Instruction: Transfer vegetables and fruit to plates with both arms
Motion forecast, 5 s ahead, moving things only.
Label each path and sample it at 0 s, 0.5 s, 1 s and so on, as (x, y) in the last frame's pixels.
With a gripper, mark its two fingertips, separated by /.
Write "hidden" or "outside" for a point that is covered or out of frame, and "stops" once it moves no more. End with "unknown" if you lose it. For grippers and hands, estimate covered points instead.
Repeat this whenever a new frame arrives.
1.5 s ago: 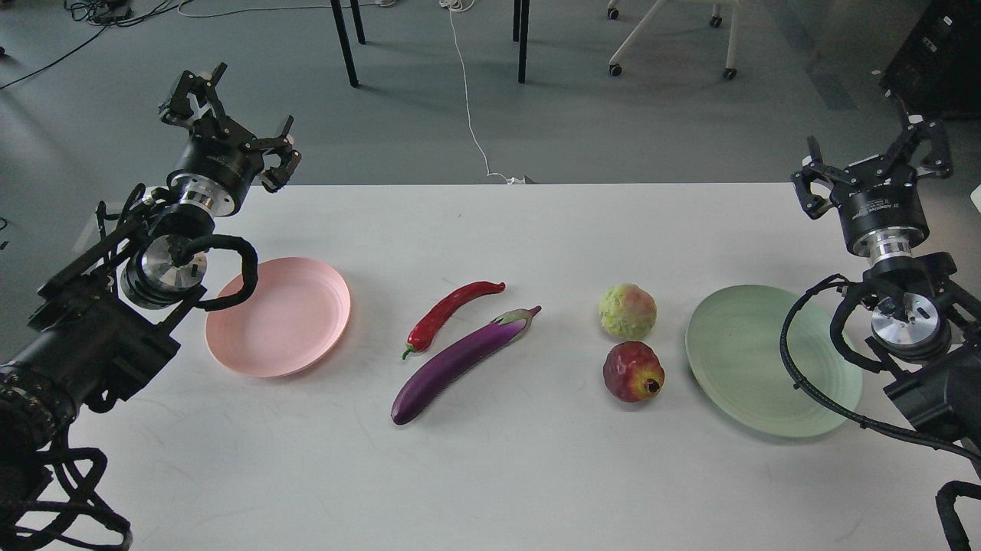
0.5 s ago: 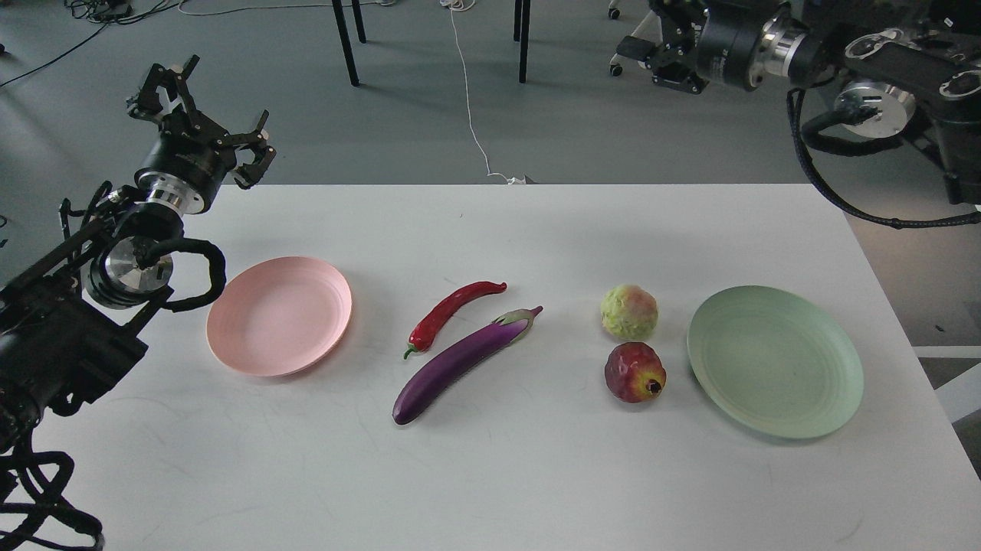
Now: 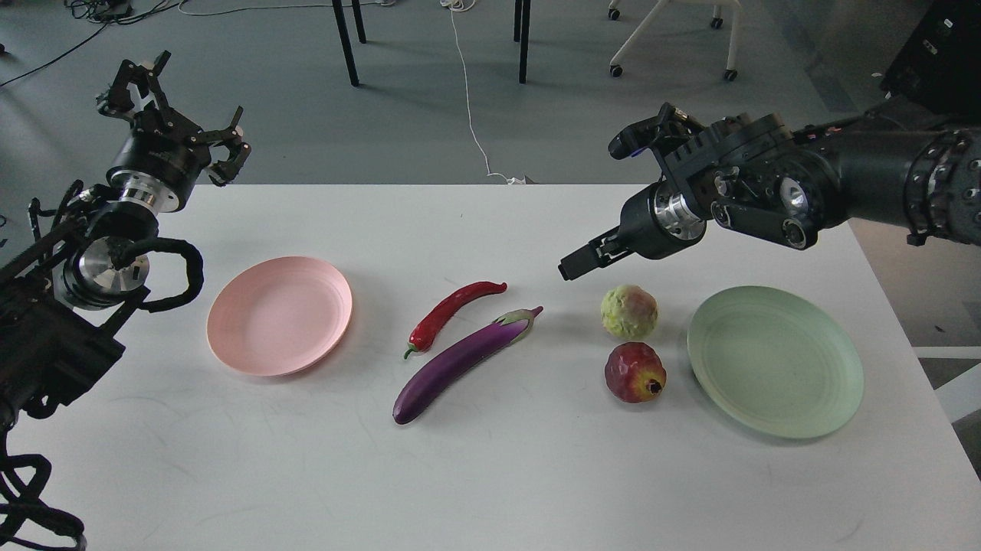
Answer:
yellow-green round fruit: (628, 312) (681, 304) (733, 295) (800, 332) stops
dark red pomegranate: (633, 372) (633, 372) (633, 372) (633, 372) (635, 373) (636, 373) (660, 356) (708, 320) (745, 348) (750, 376) (751, 386)
robot's left gripper: (169, 57)/(238, 106) (172, 61)/(241, 109) (171, 64)/(240, 112) (182, 69)/(249, 116) (176, 67)/(244, 115) (169, 66)/(237, 114) (161, 65)/(230, 113) (157, 64)/(226, 112) (159, 64)/(228, 113) (161, 59)/(229, 110) (277, 31)/(310, 102)
robot's right gripper: (564, 271)/(612, 251) (610, 321)/(641, 301) (656, 269)/(682, 257) (778, 342)/(823, 326) (758, 279)/(810, 260) (603, 351)/(647, 327) (626, 392)/(653, 374) (656, 308)/(683, 293) (744, 375)/(786, 357) (727, 270)/(776, 265) (774, 11)/(779, 70)

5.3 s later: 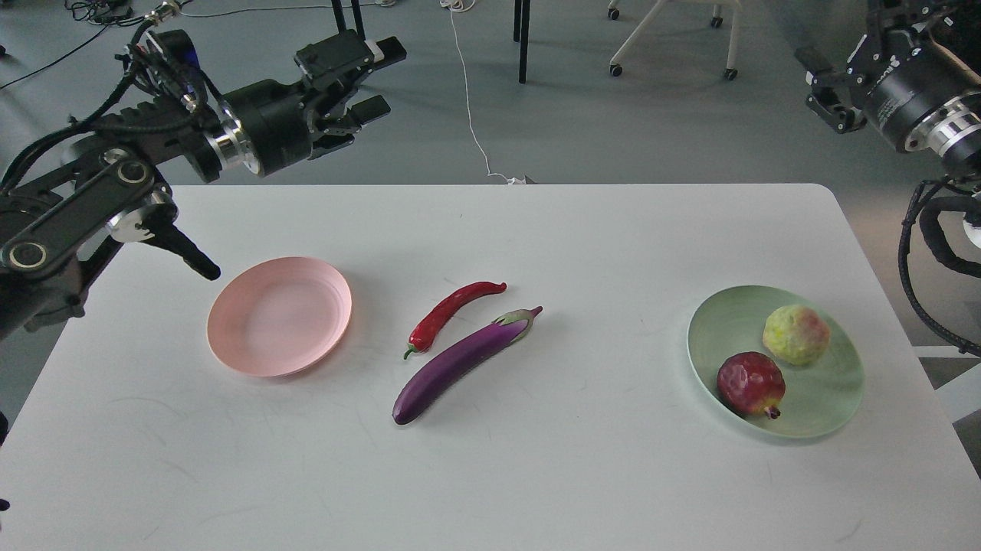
purple eggplant: (461, 360) (461, 360) (454, 341) (441, 319) (316, 299) (268, 300) stops
red chili pepper: (449, 311) (449, 311) (449, 311) (449, 311) (449, 311) (449, 311) (443, 311) (426, 304) (354, 280) (335, 298) (316, 315)
robot's left gripper: (421, 68)/(403, 115) (539, 304)/(508, 273) (478, 372)/(464, 347) (452, 331)/(449, 327) (299, 299)/(274, 290) (295, 285)/(267, 275) (443, 301)/(423, 284) (440, 323)/(436, 320) (326, 291)/(320, 286) (310, 306)/(271, 285) (311, 168)/(273, 192)
robot's right gripper: outside/(814, 41) outside/(892, 118) (916, 119)/(832, 153) (925, 118)/(840, 150) (917, 126)/(833, 158) (918, 126)/(834, 158) (918, 124)/(834, 156) (915, 123)/(831, 155) (923, 126)/(839, 157) (919, 122)/(835, 154) (925, 113)/(840, 146)

